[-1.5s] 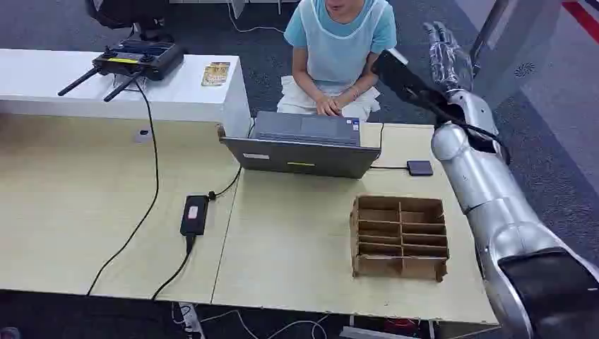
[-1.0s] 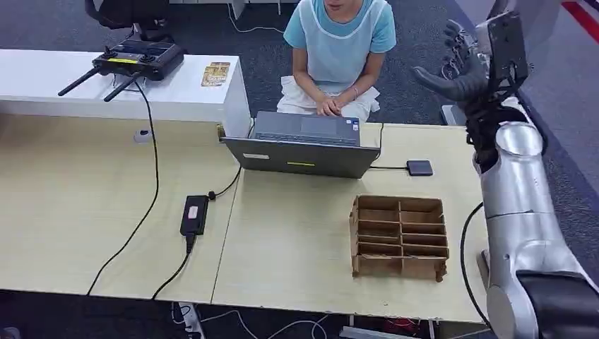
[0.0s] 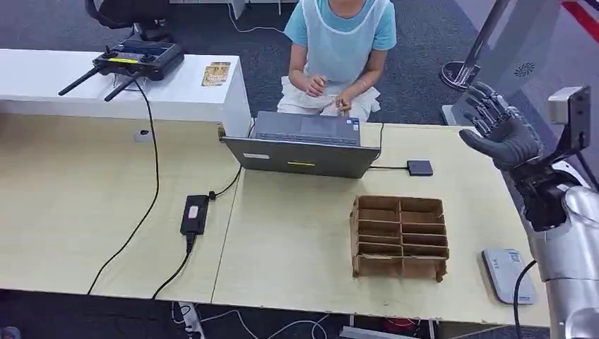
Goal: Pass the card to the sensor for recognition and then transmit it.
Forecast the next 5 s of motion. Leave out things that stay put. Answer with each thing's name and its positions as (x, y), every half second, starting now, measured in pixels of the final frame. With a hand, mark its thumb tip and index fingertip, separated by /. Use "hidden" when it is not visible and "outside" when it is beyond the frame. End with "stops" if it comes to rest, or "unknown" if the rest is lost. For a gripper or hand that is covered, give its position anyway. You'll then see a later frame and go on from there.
yellow printed card: hidden hidden (348, 44) (396, 31) (417, 56) (417, 62) (419, 56) (427, 47) (446, 44) (479, 49) (535, 85)
robot hand: (461, 133)/(467, 89) (462, 114)/(486, 56) (463, 96)/(504, 23) (424, 54)/(462, 0) (421, 61)/(441, 0) (422, 66)/(432, 7) (426, 61)/(432, 24) (433, 51)/(440, 32) (451, 51)/(460, 32) (487, 53)/(495, 39) (543, 87)/(560, 79)
human hand on the left: (324, 81)/(324, 88) (329, 63)/(334, 64) (335, 45)/(343, 39) (378, 34)/(387, 27) (401, 52)/(411, 48) (402, 60)/(414, 55) (405, 61)/(415, 55) (398, 47)/(406, 39) (368, 19)/(374, 13) (337, 0)/(340, 0) (331, 0)/(331, 0)
human hand on the right: (337, 101)/(340, 111) (331, 105)/(331, 113) (325, 109)/(322, 114) stops

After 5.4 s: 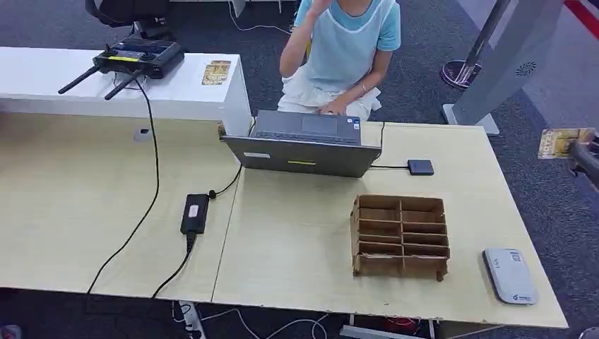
yellow printed card: (566, 142) (560, 181) (551, 212) (536, 231) (525, 244) (522, 251) (521, 256) (524, 258) (524, 260) (525, 264) (527, 265)
robot hand: (573, 146)/(592, 139) (566, 183)/(584, 174) (558, 214)/(574, 204) (542, 234)/(557, 224) (531, 246)/(545, 237) (528, 254)/(542, 244) (528, 258)/(542, 248) (531, 260)/(545, 250) (531, 264)/(545, 252) (532, 266)/(546, 256) (533, 268)/(547, 257)
human hand on the left: (328, 0)/(328, 0) (328, 0)/(328, 0) (328, 0)/(328, 0) (329, 0)/(329, 0) (329, 0)/(330, 0) (340, 10)/(344, 14) (350, 38)/(357, 48) (340, 100)/(343, 111) stops

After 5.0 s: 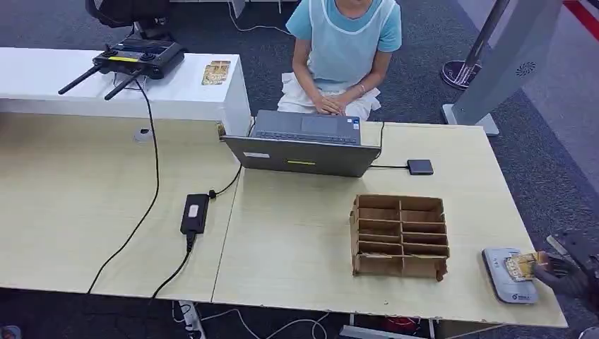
yellow printed card: (527, 265) (527, 265) (550, 220) (563, 151) (529, 62) (463, 46) (410, 42) (390, 52) (390, 52) (383, 55) (364, 65)
robot hand: (533, 268)/(547, 257) (533, 267)/(547, 256) (557, 220)/(574, 211) (570, 151)/(590, 140) (537, 62)/(550, 39) (470, 49)/(477, 29) (416, 47)/(419, 27) (396, 56)/(398, 36) (393, 60)/(396, 34) (398, 59)/(408, 21) (415, 52)/(442, 4)
human hand on the right: (329, 100)/(325, 111) (329, 100)/(325, 111) (329, 100)/(325, 111) (328, 99)/(323, 110) (328, 99)/(323, 110) (359, 77)/(354, 84) (380, 60)/(374, 66) (384, 56)/(377, 64) (384, 57)/(375, 65) (378, 58)/(368, 66) (363, 64)/(351, 71)

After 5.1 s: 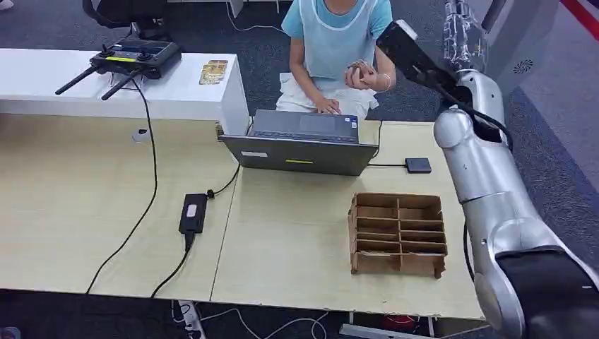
yellow printed card: (360, 67) (344, 86) (331, 100) (331, 102) (331, 102) (331, 102) (331, 102) (331, 102) (331, 102) (333, 102) hidden
robot hand: (418, 51)/(448, 1) (456, 85)/(483, 37) (484, 126)/(513, 78) (478, 193)/(523, 136) (455, 239)/(513, 184) (440, 255)/(495, 204) (440, 260)/(482, 207) (439, 265)/(469, 211) (438, 272)/(458, 218) (439, 274)/(454, 219) (438, 272)/(451, 215)
human hand on the left: (336, 101)/(339, 111) (333, 99)/(333, 110) stops
human hand on the right: (359, 65)/(347, 72) (346, 84)/(337, 92) (335, 99)/(328, 109) (334, 100)/(328, 109) (333, 100)/(328, 109) (333, 100)/(328, 109) (333, 100)/(328, 109) (333, 100)/(328, 109) (333, 100)/(328, 109) (335, 101)/(329, 108) (361, 94)/(356, 100)
passerby's hand: outside outside outside outside outside outside outside outside (43, 10)/(53, 7) (77, 31)/(86, 32) (105, 43)/(113, 47)

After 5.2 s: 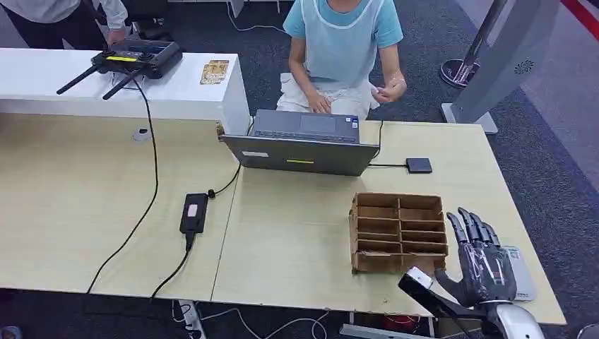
yellow printed card: (426, 257) (426, 257) (426, 257) (426, 257) (426, 255) (427, 252) (426, 243) (426, 234) (431, 205) (435, 144) (433, 80)
robot hand: (437, 271)/(448, 214) (433, 270)/(442, 213) (430, 273)/(439, 214) (428, 268)/(435, 215) (430, 260)/(433, 235) (431, 255)/(432, 242) (434, 246)/(430, 235) (439, 238)/(431, 227) (448, 212)/(439, 200) (456, 150)/(447, 137) (453, 83)/(448, 69)
human hand on the right: (377, 89)/(373, 96) (398, 119)/(405, 125) (392, 130)/(398, 140) (393, 130)/(398, 140) (393, 130)/(398, 140) (393, 130)/(398, 140) (393, 130)/(398, 140) (393, 130)/(399, 139) (392, 126)/(398, 134) (387, 116)/(392, 125) (381, 105)/(385, 116)
passerby's hand: (109, 43)/(116, 47) (52, 37)/(71, 41) outside outside outside outside outside outside outside outside outside

